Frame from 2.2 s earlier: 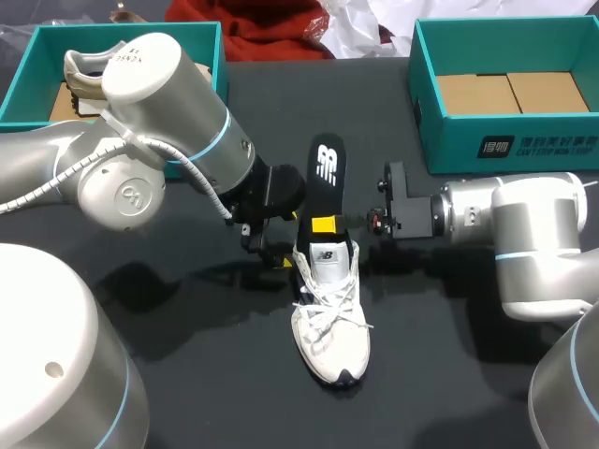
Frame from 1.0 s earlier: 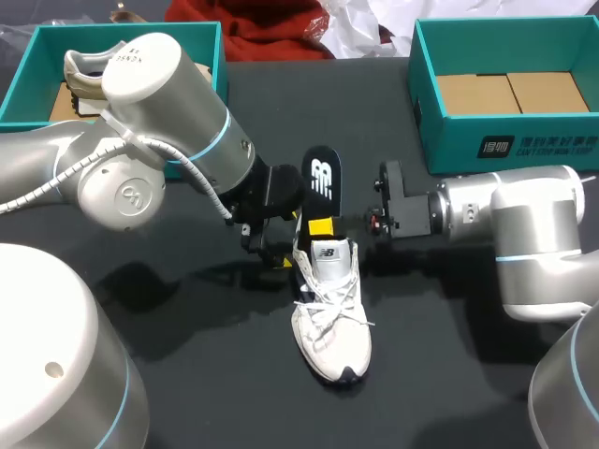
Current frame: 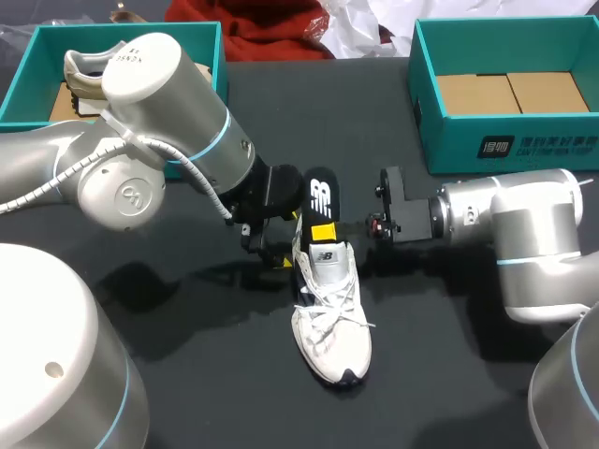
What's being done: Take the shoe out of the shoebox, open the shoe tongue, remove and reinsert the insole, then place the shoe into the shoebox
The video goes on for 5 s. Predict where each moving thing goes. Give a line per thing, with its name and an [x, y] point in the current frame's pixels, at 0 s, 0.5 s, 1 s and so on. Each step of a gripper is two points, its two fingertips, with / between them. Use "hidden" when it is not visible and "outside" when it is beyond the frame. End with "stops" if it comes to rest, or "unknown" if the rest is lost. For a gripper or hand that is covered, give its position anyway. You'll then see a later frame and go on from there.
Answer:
black insole: [326, 256] [325, 265] [325, 267] [326, 273] [327, 285] [327, 286] [328, 290] [328, 295] stops
robot's right gripper: [311, 235]/[311, 235] [308, 243]/[308, 242] [305, 223]/[305, 222] [308, 224]/[309, 224] [308, 245]/[308, 245] [306, 229]/[307, 228] [311, 222]/[311, 222] [309, 236]/[310, 235] [305, 218]/[308, 216] [309, 227]/[309, 227] [303, 230]/[307, 229]

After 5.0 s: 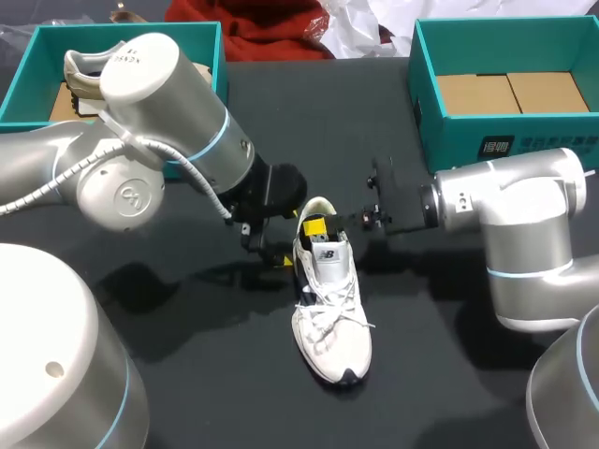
white sneaker: [330, 296] [342, 281] [339, 289] stops
black insole: [328, 296] [339, 283] [337, 291] stops
robot's left gripper: [291, 221]/[287, 264] [288, 220]/[285, 263] [287, 218]/[283, 261] [283, 217]/[280, 260] [276, 212]/[274, 256] [249, 195]/[243, 240] [215, 179]/[204, 224] [187, 165]/[166, 209] [184, 160]/[162, 203] stops
robot's right gripper: [303, 230]/[307, 229] [300, 222]/[308, 219] [303, 227]/[311, 225] [304, 229]/[316, 226] [311, 223]/[325, 221] [323, 213]/[339, 212] [340, 201]/[353, 202] [341, 196]/[344, 196] [338, 191]/[338, 191] [306, 213]/[307, 213] [308, 213]/[308, 213]

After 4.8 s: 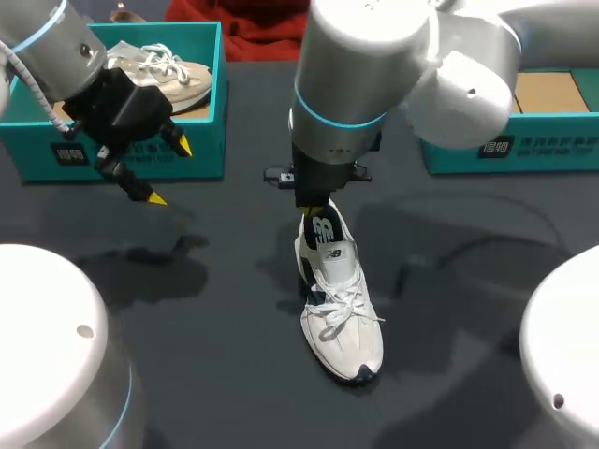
robot's left gripper: [184, 160]/[162, 203] [185, 158]/[163, 202] [180, 139]/[157, 183] [189, 138]/[165, 182] stops
robot's right gripper: [305, 211]/[305, 211] [309, 218]/[310, 218] [322, 221]/[322, 221] [321, 233]/[321, 233] [321, 247]/[322, 247] [324, 251]/[324, 251] [329, 236]/[329, 235] [327, 251]/[327, 251] [330, 241]/[331, 240] [342, 242]/[342, 242] [346, 255]/[346, 255]

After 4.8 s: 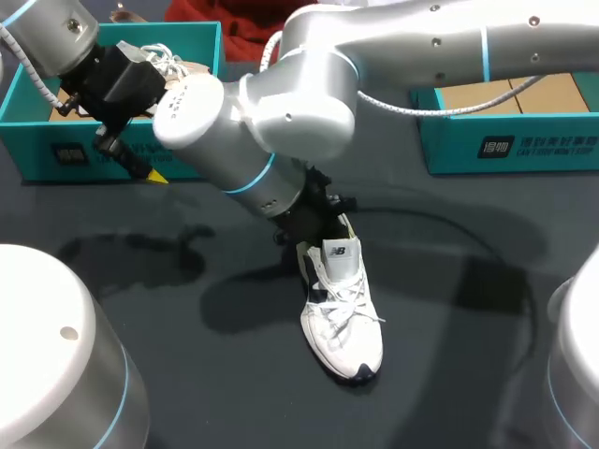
robot's right gripper: [346, 251]/[346, 251] [338, 252]/[338, 252] [336, 228]/[336, 228] [341, 244]/[341, 244] [331, 255]/[332, 254] [323, 239]/[323, 239] [330, 258]/[330, 258] [334, 255]/[334, 254] [341, 249]/[341, 249] [327, 254]/[340, 251] [314, 258]/[348, 250]

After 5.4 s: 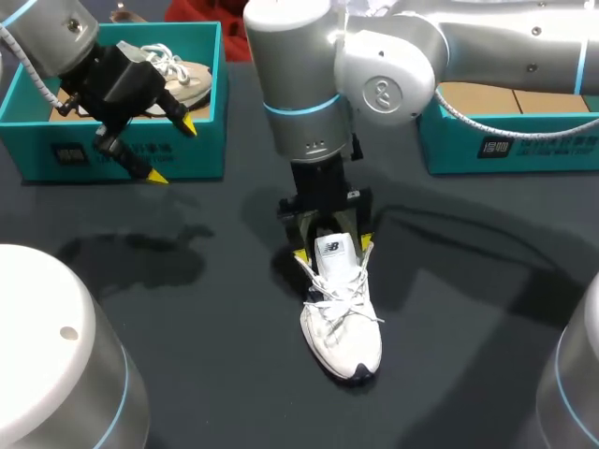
robot's right gripper: [307, 261]/[358, 250] [306, 270]/[358, 259] [311, 280]/[365, 271] [320, 289]/[361, 284] [326, 276]/[344, 273] [332, 262]/[343, 260] [339, 256]/[342, 255] [334, 254]/[338, 253] [328, 231]/[339, 225] [322, 222]/[340, 194] [328, 229]/[333, 182]

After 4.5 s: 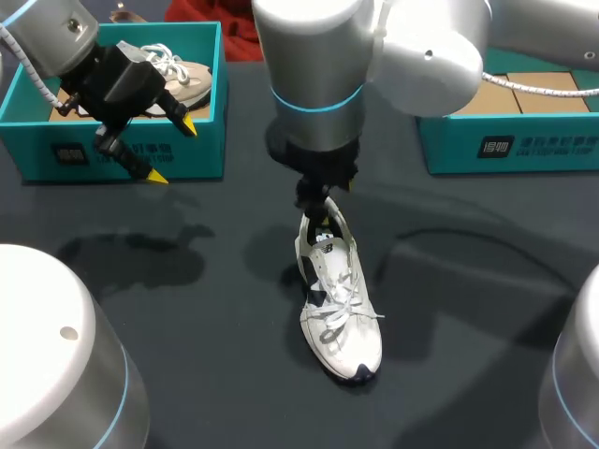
white sneaker: [338, 293] [338, 293] [338, 293] [338, 293] [338, 292] [338, 292] [346, 284] [353, 276] [362, 262] [371, 242] [401, 199]
robot's right gripper: [322, 222]/[340, 194] [328, 229]/[333, 182] [326, 222]/[323, 178] [325, 216]/[322, 193] [318, 226]/[314, 207] [316, 235]/[312, 217] [315, 233]/[312, 221] [327, 219]/[325, 207] [350, 182]/[348, 170] [352, 174]/[350, 162] [386, 101]/[385, 89]

